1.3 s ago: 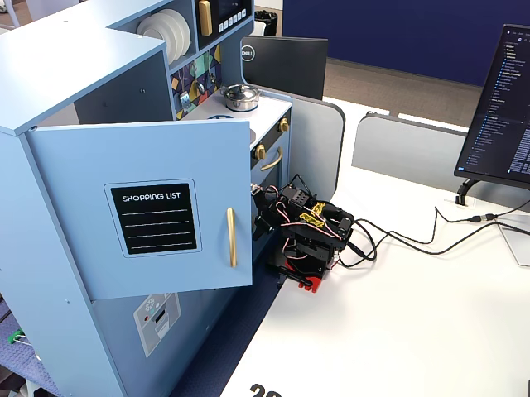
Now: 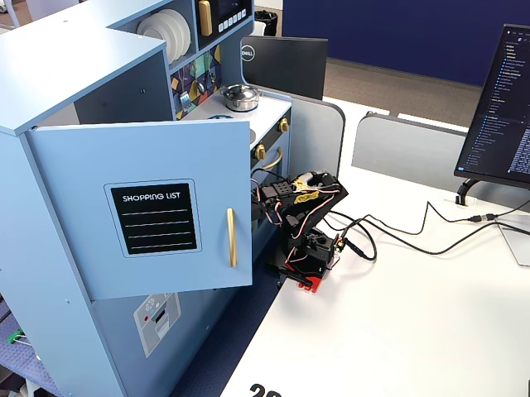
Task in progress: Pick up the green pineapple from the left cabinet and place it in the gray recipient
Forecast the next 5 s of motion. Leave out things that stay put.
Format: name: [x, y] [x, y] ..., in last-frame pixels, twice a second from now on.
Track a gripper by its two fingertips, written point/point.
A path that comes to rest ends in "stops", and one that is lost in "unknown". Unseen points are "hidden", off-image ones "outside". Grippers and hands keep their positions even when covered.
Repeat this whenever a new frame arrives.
green toy pineapple: hidden hidden hidden hidden hidden [218, 118] [194, 116] hidden hidden hidden hidden
black robot gripper: [229, 231]/[224, 222] [206, 225]/[199, 206] [190, 225]/[185, 208] [184, 223]/[181, 213] [200, 203]/[198, 192] [214, 127]/[219, 118] [193, 125]/[199, 117] [193, 138]/[197, 122] [221, 178]/[218, 164] [239, 218]/[234, 210] [250, 240]/[245, 236]

